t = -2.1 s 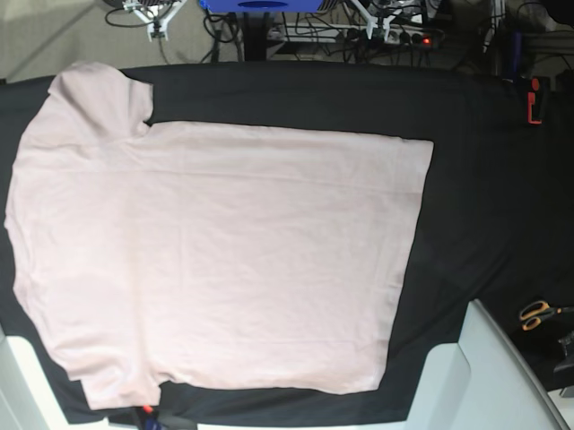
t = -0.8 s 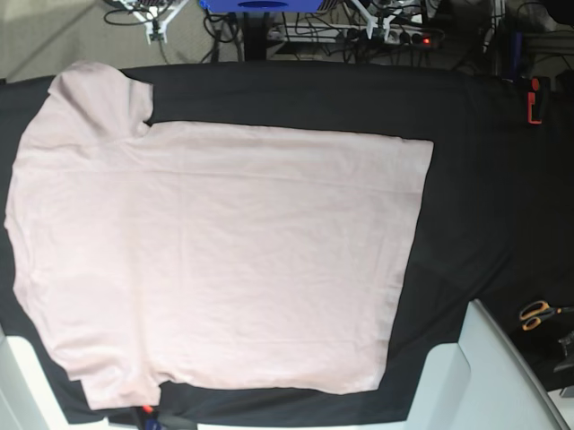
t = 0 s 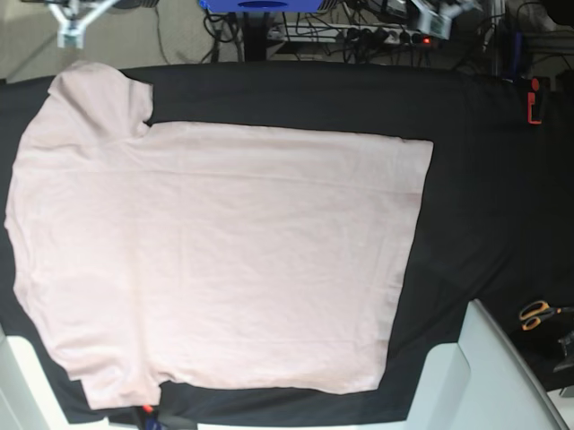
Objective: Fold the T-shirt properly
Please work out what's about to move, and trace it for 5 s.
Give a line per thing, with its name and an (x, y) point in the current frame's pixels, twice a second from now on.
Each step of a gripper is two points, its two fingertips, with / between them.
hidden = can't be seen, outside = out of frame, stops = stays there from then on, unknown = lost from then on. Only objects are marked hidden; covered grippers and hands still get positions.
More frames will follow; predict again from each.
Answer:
pale pink T-shirt: (203, 245) (203, 245) (203, 245) (203, 245) (203, 245) (203, 245) (203, 245) (203, 245) (203, 245) (203, 255) (202, 269)
robot's left gripper: (412, 28)/(412, 28) (493, 126)/(488, 127) (547, 129)/(547, 129) (544, 122)/(541, 123) (532, 128)/(523, 131) (487, 123)/(470, 131) (443, 140)/(428, 148) (419, 156)/(403, 162) (404, 154)/(404, 155) (396, 168)/(395, 168) (390, 224)/(389, 224)
robot's right gripper: (92, 4)/(91, 4) (61, 106)/(45, 105) (61, 101)/(44, 85) (48, 108)/(36, 90) (73, 107)/(70, 102) (74, 101)/(73, 101) (74, 101)/(73, 100) (74, 101)/(74, 100) (74, 101)/(74, 100) (56, 139)/(55, 138) (54, 197)/(54, 197)

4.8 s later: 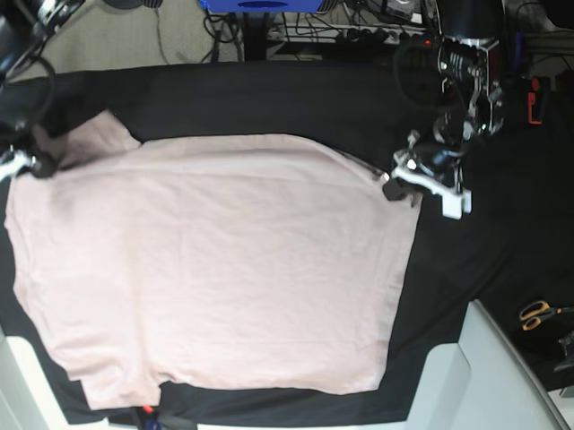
pale pink T-shirt: (203, 262) (201, 277) (199, 288) (199, 293) (198, 300) (198, 303) stops
robot's left gripper: (390, 197)/(389, 197) (387, 235)/(386, 235) (382, 257)/(381, 257) (367, 269)/(366, 269) (380, 286)/(379, 286) (383, 296)/(382, 296) (383, 298)/(371, 303) (413, 290)/(368, 301) (423, 205)/(377, 209) (419, 205)/(375, 211) (409, 220)/(375, 241)
robot's right gripper: (48, 177)/(48, 177) (52, 213)/(52, 212) (64, 251)/(64, 250) (60, 270)/(59, 269) (49, 286)/(49, 285) (54, 297)/(53, 297) (55, 308)/(49, 300) outside (9, 214)/(16, 192) (22, 234)/(25, 217) (27, 225)/(27, 224)

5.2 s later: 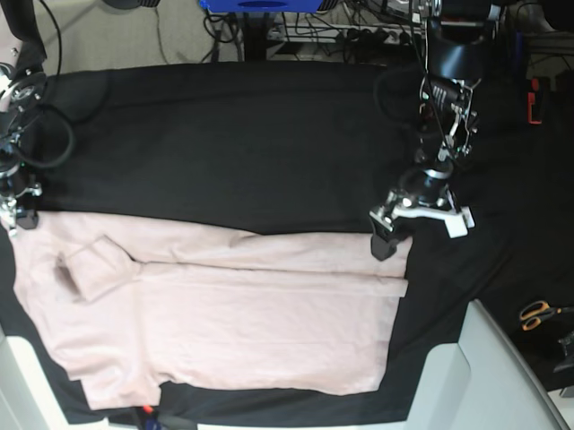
pale pink T-shirt: (197, 305) (198, 305) (198, 305) (198, 305) (197, 279) (200, 240) (204, 201) (207, 190) stops
robot's left gripper: (413, 224)/(383, 249) (413, 241)/(384, 272) (394, 252)/(365, 284) (374, 252)/(373, 253) (379, 225)/(378, 226) (388, 167)/(388, 167) (410, 113)/(410, 113) (411, 104)/(410, 105) (410, 100)/(410, 101) (441, 81)/(428, 90) (533, 154)/(518, 166)
robot's right gripper: (27, 223)/(28, 222) (29, 222)/(29, 221) (29, 222)/(29, 221) (29, 221)/(29, 220) (8, 206)/(8, 205) (4, 169)/(4, 168) (15, 131)/(15, 130) (19, 121)/(18, 120) (21, 126)/(18, 117) (16, 117)/(10, 99) outside

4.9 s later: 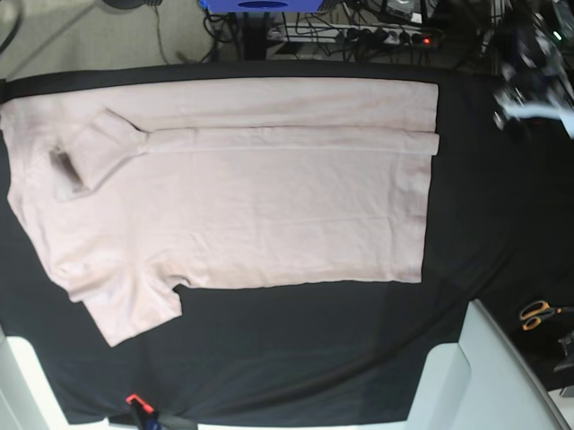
robot's left gripper: (530, 123)/(517, 135) (497, 207)/(478, 213) (496, 187)/(478, 193) (495, 189)/(477, 195) (494, 189)/(476, 196) (494, 190)/(476, 196) (494, 190)/(476, 197) (495, 187)/(477, 193) (497, 189)/(479, 195) (499, 266)/(484, 278) (458, 285)/(435, 303)
robot's right gripper: outside (16, 250)/outside (51, 244)/(28, 239) (41, 243)/(39, 243) (39, 238)/(38, 238) (46, 205)/(45, 205) (40, 229)/(7, 231) (55, 247)/(27, 238) (51, 237)/(45, 235) (50, 236)/(49, 236) (47, 234)/(46, 233)

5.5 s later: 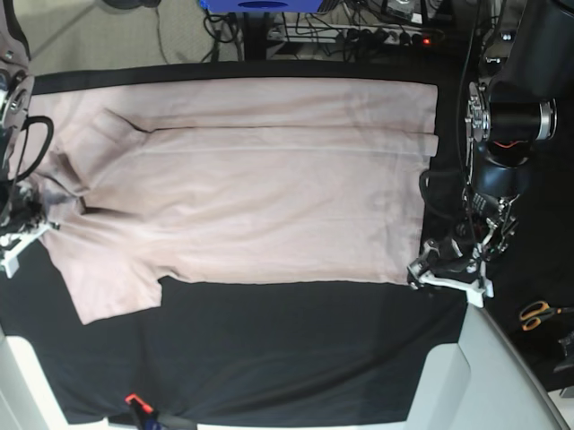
pale pink T-shirt: (210, 185) (210, 184) (210, 184) (210, 184) (210, 185) (209, 181) (207, 178) (204, 174) stops
robot's left gripper: (439, 268)/(415, 287) (420, 272)/(394, 289) (395, 271)/(391, 274) (412, 269)/(411, 270) (412, 284)/(411, 284) (405, 267)/(403, 268) (391, 247)/(389, 247) (400, 224)/(398, 224) (398, 211)/(396, 211) (399, 207)/(398, 207) (399, 206)/(398, 206)
robot's right gripper: (42, 234)/(41, 234) (42, 230)/(41, 230) (42, 228)/(41, 228) (42, 249)/(41, 249) (32, 262)/(31, 262) (45, 264)/(44, 264) (44, 242)/(43, 242) (34, 237)/(33, 237) (37, 267)/(4, 266) (76, 283)/(46, 275) (78, 266)/(46, 261)

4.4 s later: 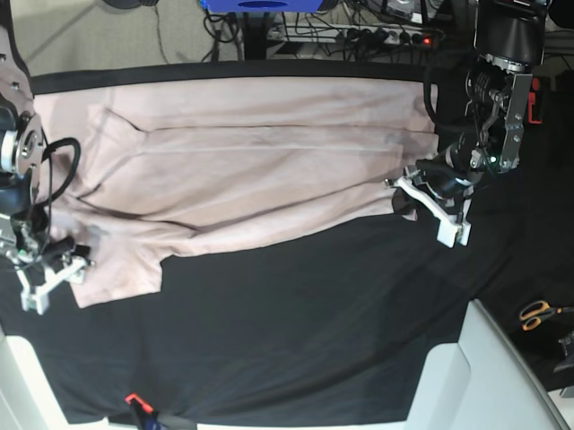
pale pink T-shirt: (204, 170) (204, 170) (204, 173) (205, 178) (205, 179) (205, 171) (206, 159) (207, 157) (209, 152) stops
robot's left gripper: (399, 211)/(397, 211) (399, 205)/(398, 205) (399, 209)/(398, 209) (401, 233)/(399, 233) (410, 241)/(409, 241) (402, 236)/(400, 236) (407, 202)/(406, 202) (412, 209)/(411, 209) (414, 207)/(412, 206) (413, 204)/(412, 204) (412, 196)/(410, 195)
robot's right gripper: (85, 284)/(55, 277) (78, 266)/(46, 261) (70, 269)/(69, 269) (60, 315)/(59, 315) (62, 315)/(61, 315) (59, 288)/(58, 288) (64, 246)/(63, 246) (62, 229)/(61, 229) (60, 210)/(59, 210) (58, 195)/(57, 195) (64, 177)/(63, 177)

